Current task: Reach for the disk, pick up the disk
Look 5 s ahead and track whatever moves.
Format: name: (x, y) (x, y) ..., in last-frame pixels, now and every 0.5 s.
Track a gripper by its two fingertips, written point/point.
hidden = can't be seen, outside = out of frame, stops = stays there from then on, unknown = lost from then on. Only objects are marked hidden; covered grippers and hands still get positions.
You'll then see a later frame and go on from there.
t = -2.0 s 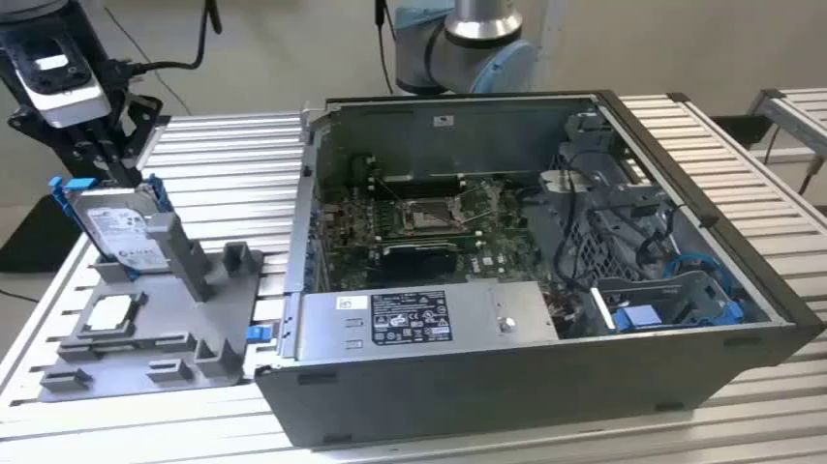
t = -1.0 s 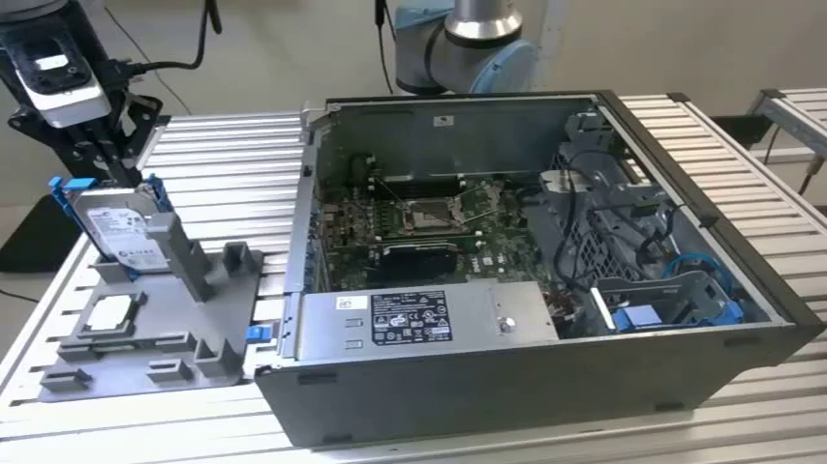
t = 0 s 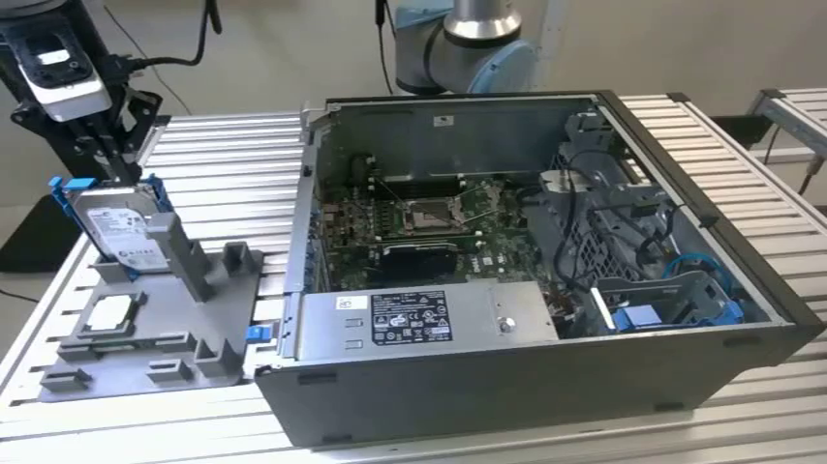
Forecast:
gripper: (128, 182)/(128, 182) (113, 179)/(113, 179) (97, 177)/(97, 177) (82, 177)/(82, 177) (71, 178)/(71, 178) stops

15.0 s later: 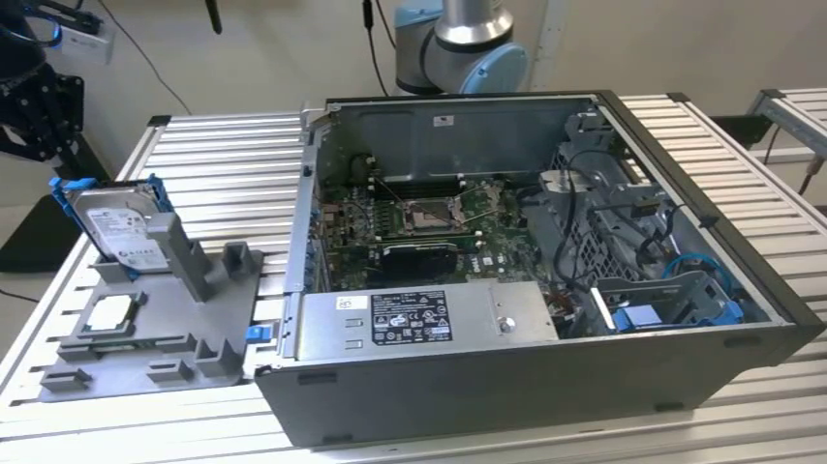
gripper: (72, 184)/(72, 184) (72, 184)/(72, 184) (89, 151)/(38, 201) (89, 151)/(37, 201) (90, 152)/(39, 202) (92, 155)/(43, 204) (92, 159)/(45, 208) (92, 163)/(48, 212) (94, 167)/(53, 217) (96, 172)/(59, 222) (99, 177)/(64, 226)

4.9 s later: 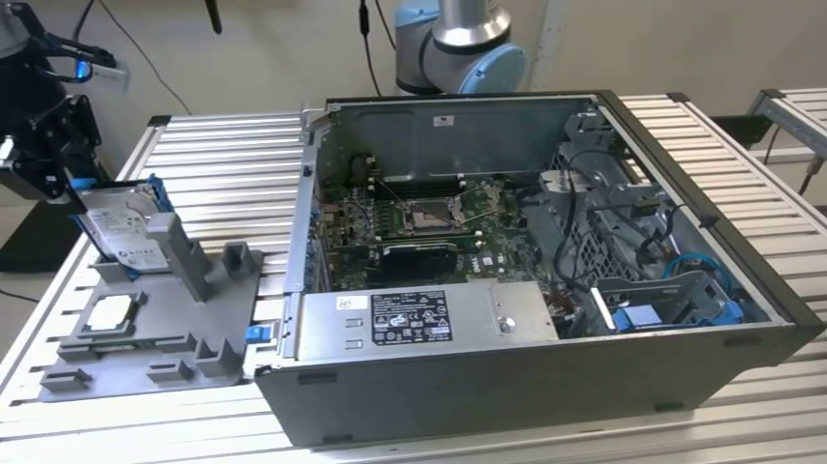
gripper: (98, 176)/(63, 225) (101, 180)/(67, 229) (101, 180)/(67, 229) (102, 181)/(68, 230) (103, 183)/(70, 232) (105, 185)/(72, 235) (107, 188)/(74, 237) (108, 191)/(76, 240) (109, 194)/(77, 243) (113, 197)/(81, 247) (114, 199)/(84, 249)

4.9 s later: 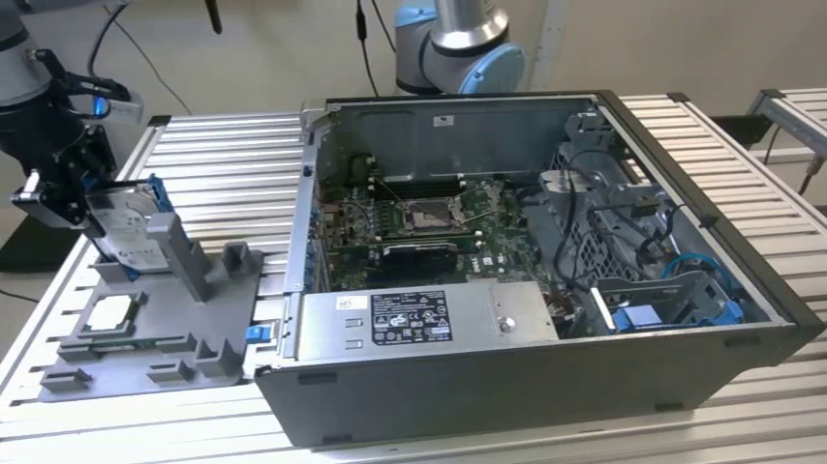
gripper: (114, 198)/(83, 248) (116, 200)/(85, 250) (116, 201)/(87, 251) (108, 232)/(108, 232) stops

